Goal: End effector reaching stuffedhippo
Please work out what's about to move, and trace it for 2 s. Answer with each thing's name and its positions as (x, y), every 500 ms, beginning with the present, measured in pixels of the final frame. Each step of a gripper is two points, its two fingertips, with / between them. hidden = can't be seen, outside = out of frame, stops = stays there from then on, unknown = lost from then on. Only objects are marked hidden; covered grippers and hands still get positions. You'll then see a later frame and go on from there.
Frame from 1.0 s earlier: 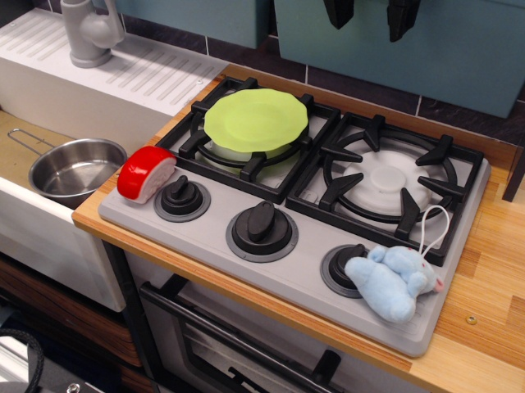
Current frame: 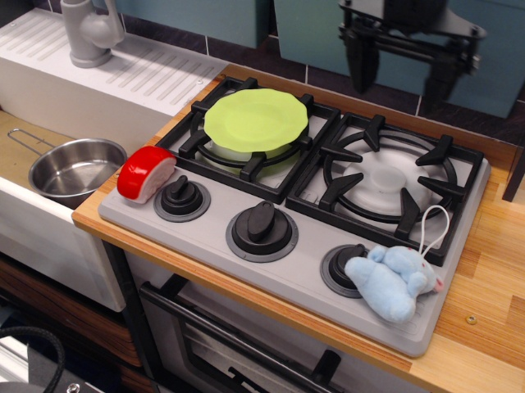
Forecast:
black robot gripper: (361, 92)/(429, 111) (339, 138)/(413, 160) (338, 175)/(414, 201) (363, 214)/(440, 245) (372, 252)/(450, 287)

